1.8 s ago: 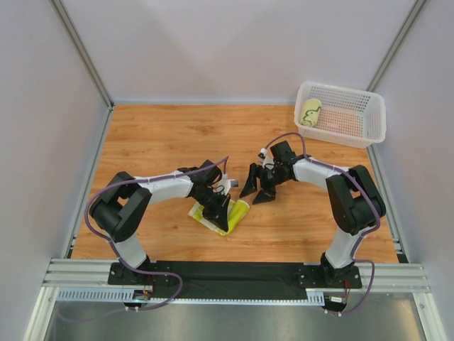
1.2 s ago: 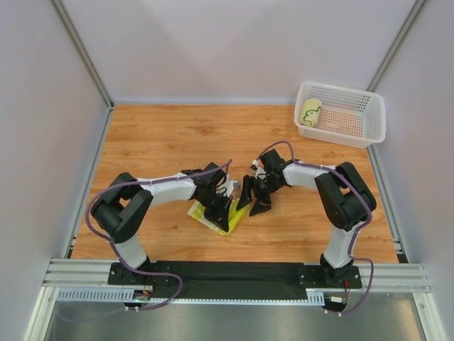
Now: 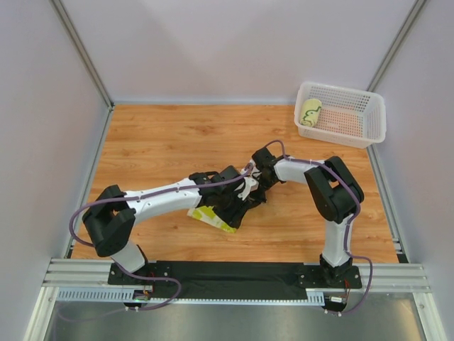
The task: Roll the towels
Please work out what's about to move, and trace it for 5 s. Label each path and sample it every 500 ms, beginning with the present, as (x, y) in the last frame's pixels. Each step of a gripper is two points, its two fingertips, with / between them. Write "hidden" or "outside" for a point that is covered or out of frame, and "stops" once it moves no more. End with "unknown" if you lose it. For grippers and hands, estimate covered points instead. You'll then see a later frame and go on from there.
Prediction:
yellow and white towel: (216, 211) (218, 210) (221, 209) (218, 206) (213, 204) (211, 204) stops
robot's left gripper: (229, 218)/(239, 227) (228, 224)/(235, 232) (231, 226)/(231, 226) (222, 220)/(222, 220) (216, 218)/(216, 218) (213, 220)/(213, 220) (212, 221)/(212, 221) (212, 220)/(212, 220) (212, 219)/(212, 219) (211, 219)/(211, 219) (201, 219)/(206, 217)
robot's right gripper: (239, 210)/(240, 211) (240, 210)/(241, 211) (243, 210)/(245, 211) (253, 195)/(258, 198) (249, 194)/(258, 200) (228, 196)/(237, 202) (221, 199)/(230, 204) (217, 197)/(225, 203) (217, 202)/(225, 206) (217, 203)/(224, 206) (220, 204)/(222, 205)

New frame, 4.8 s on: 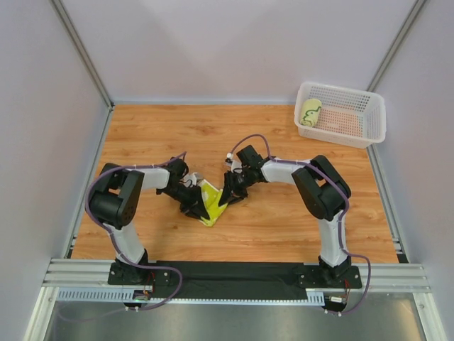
yellow and white towel: (209, 202) (209, 202) (211, 203) (214, 204) (217, 205) (221, 207) (222, 207) (217, 205) (214, 203) stops
robot's left gripper: (207, 220)/(208, 219) (193, 206)/(201, 206) (211, 209)/(219, 214) (213, 218)/(221, 224) (217, 219)/(218, 220) (226, 222)/(226, 222) (224, 220)/(224, 220) (217, 218)/(217, 218) (213, 214)/(213, 214) (213, 214)/(213, 214) (200, 210)/(209, 206)
robot's right gripper: (220, 205)/(222, 206) (223, 204)/(225, 205) (225, 205)/(227, 205) (226, 206)/(228, 206) (228, 206)/(230, 207) (235, 203)/(240, 205) (247, 196)/(253, 199) (239, 192)/(250, 196) (224, 201)/(234, 204) (219, 204)/(222, 205) (221, 202)/(223, 202)

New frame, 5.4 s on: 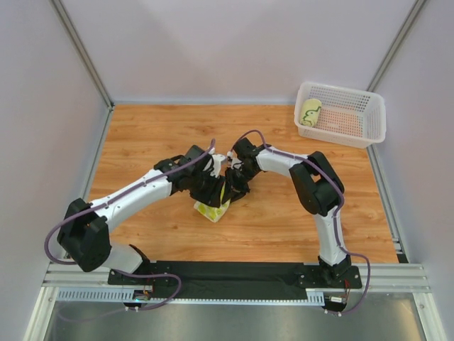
yellow and white towel: (214, 201) (214, 201) (214, 201) (218, 202) (229, 206) (230, 206) (227, 205) (223, 201) (219, 197) stops
robot's left gripper: (209, 201)/(219, 205) (213, 215)/(222, 221) (212, 213)/(217, 216) (216, 214)/(219, 216) (224, 215)/(225, 215) (222, 219)/(224, 218) (219, 216)/(220, 215) (219, 212)/(220, 211) (210, 208)/(215, 206) (202, 194)/(211, 193) (209, 192)/(220, 191)
robot's right gripper: (223, 203)/(226, 204) (223, 204)/(225, 205) (223, 204)/(226, 205) (228, 201)/(235, 204) (241, 198)/(249, 201) (243, 192)/(252, 197) (233, 200)/(242, 204) (225, 204)/(230, 207) (221, 199)/(224, 200) (225, 198)/(228, 199) (225, 198)/(229, 199)

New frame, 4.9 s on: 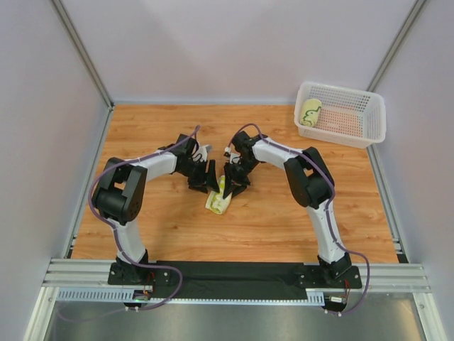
yellow and white towel: (221, 195) (221, 195) (223, 194) (223, 193) (223, 192) (225, 183) (248, 131) (305, 106) (323, 115) (322, 122) (322, 123)
robot's left gripper: (208, 192)/(219, 191) (213, 195)/(222, 194) (219, 194)/(219, 194) (218, 194)/(218, 194) (220, 195)/(220, 195) (219, 192)/(219, 192) (211, 167)/(215, 165) (201, 176)/(206, 175) (200, 173)/(203, 172) (203, 165)/(206, 164) (200, 166)/(203, 165)
robot's right gripper: (225, 198)/(228, 199) (225, 198)/(229, 198) (220, 193)/(233, 196) (227, 188)/(240, 193) (218, 190)/(228, 194) (221, 191)/(224, 192) (247, 130)/(248, 132) (311, 101)/(313, 103) (324, 117)/(325, 119) (320, 123)/(322, 125) (316, 115)/(324, 125)

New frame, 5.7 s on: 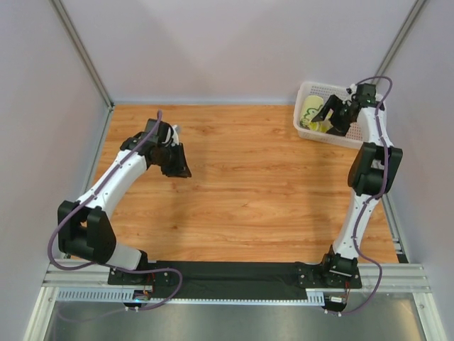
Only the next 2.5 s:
yellow and white towel: (321, 124) (323, 129) (324, 133) hidden hidden hidden
white plastic basket: (340, 115) (341, 122) (341, 126) stops
robot's left gripper: (188, 175)/(191, 175) (152, 174)/(156, 173) (143, 168)/(144, 168) (150, 172)/(152, 172) (141, 170)/(163, 172) (141, 168)/(163, 170)
robot's right gripper: (313, 121)/(327, 132) (279, 121)/(296, 128) (262, 148)/(283, 150) (266, 140)/(288, 143) (274, 136)/(298, 142) (283, 139)/(307, 146)

